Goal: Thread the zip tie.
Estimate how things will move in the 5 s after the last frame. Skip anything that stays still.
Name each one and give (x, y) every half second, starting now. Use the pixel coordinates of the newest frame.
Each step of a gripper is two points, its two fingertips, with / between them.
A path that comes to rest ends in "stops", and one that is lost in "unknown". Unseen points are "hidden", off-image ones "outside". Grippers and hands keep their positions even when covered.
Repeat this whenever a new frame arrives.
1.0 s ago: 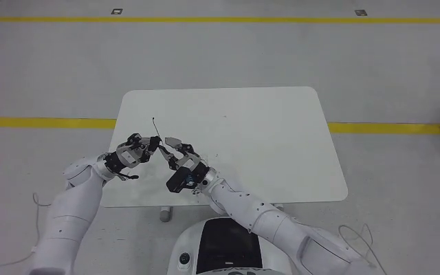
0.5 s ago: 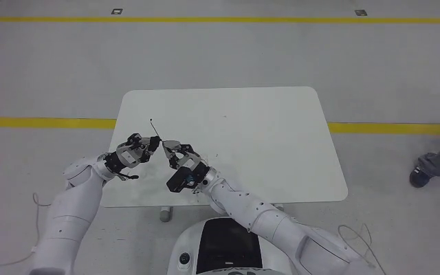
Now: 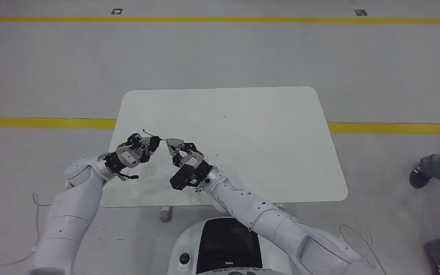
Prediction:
black zip tie: (155, 137) (160, 138) (164, 139) (168, 138) (170, 137) (173, 136) (174, 143) (173, 147) (171, 150) (166, 151) (165, 150)
robot's right gripper: (166, 140)/(167, 139) (171, 137)/(171, 136) (177, 135)/(177, 134) (181, 134)/(181, 134) (183, 133)/(184, 133) (187, 132)/(187, 132) (190, 131)/(190, 131) (197, 130)/(198, 129) (192, 141)/(229, 116) (203, 142)/(236, 116) (210, 139)/(243, 115)

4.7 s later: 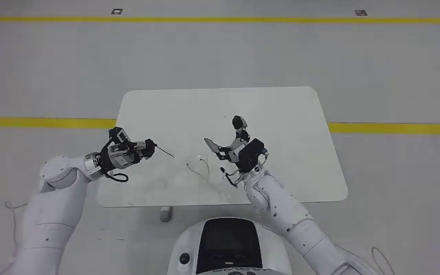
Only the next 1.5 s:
robot's right gripper: (203, 142)/(236, 116) (212, 138)/(243, 115) stops

